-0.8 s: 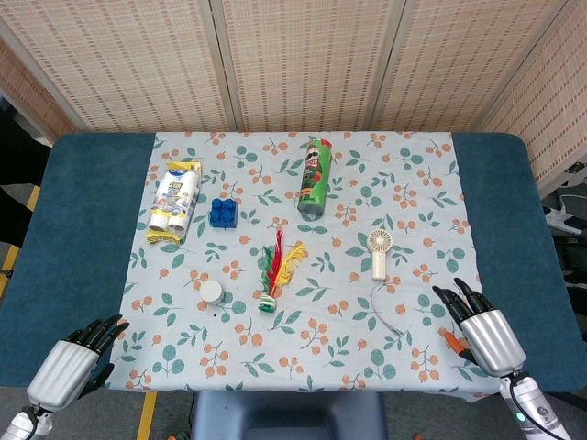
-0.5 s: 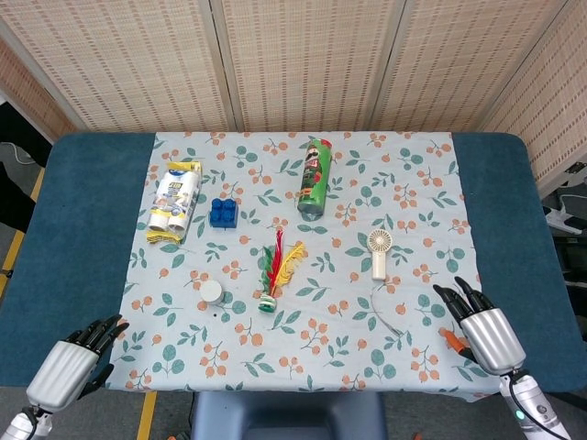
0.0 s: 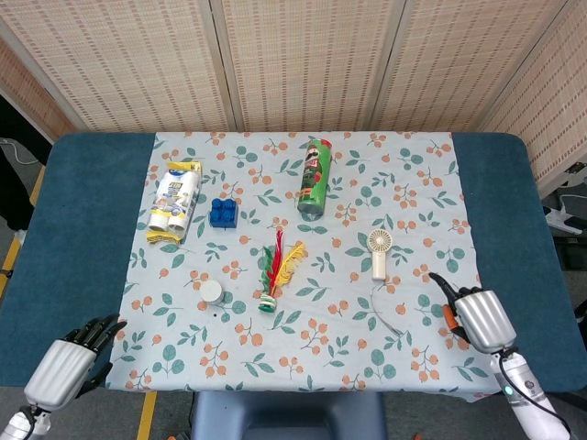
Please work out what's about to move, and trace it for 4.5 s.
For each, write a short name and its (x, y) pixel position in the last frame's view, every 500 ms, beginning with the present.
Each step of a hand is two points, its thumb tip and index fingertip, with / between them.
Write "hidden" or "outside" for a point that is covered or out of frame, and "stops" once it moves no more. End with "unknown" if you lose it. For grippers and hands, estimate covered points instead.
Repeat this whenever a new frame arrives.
right robot hand: (445, 306)/(429, 273) (419, 289)/(403, 260) (395, 283)/(380, 257) (388, 282)/(376, 256) (391, 280)/(380, 253) (390, 280)/(379, 253) (393, 278)/(382, 251) (394, 279)/(383, 250) (396, 278)/(387, 249) (421, 296)/(405, 258)

